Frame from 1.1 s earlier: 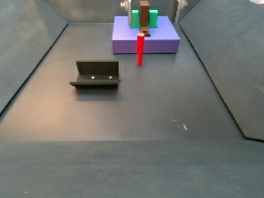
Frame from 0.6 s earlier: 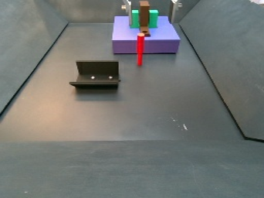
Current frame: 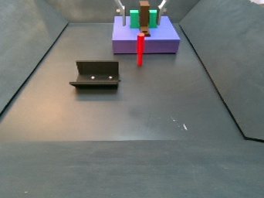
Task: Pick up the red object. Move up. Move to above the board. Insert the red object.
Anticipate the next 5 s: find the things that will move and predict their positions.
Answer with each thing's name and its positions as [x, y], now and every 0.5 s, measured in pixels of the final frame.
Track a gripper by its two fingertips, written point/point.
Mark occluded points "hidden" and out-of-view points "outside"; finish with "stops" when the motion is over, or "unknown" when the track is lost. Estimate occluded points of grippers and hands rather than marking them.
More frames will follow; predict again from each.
red peg: [140, 49] [140, 49] [140, 49] [140, 49] [140, 49] [140, 49] [141, 49] [140, 49] [139, 49] [138, 46] [139, 21]
gripper: [124, 23]/[155, 23] [124, 24]/[154, 25] [122, 29]/[150, 30] [123, 34]/[151, 34] [124, 42]/[151, 42] [126, 48]/[152, 48] [133, 48]/[145, 48] [133, 49]/[145, 48] [132, 50]/[144, 50] [130, 46]/[142, 46] [131, 14]/[145, 14]

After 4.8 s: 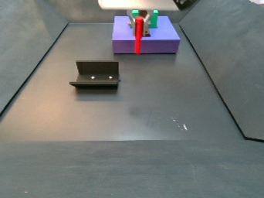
red peg: [139, 34] [139, 1] hidden hidden hidden hidden [142, 3] [144, 7] [145, 14] [145, 16] [147, 17]
gripper: [131, 33]/[144, 33] outside outside outside outside outside outside [138, 4]/[149, 3] [138, 13]/[149, 12] [138, 15]/[149, 14] [140, 16]/[151, 15]

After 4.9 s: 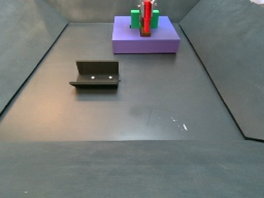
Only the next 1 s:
red peg: [147, 17] [146, 20] [145, 24]
gripper: [140, 16]/[151, 15] [138, 19]/[149, 18] [138, 24]/[149, 24]

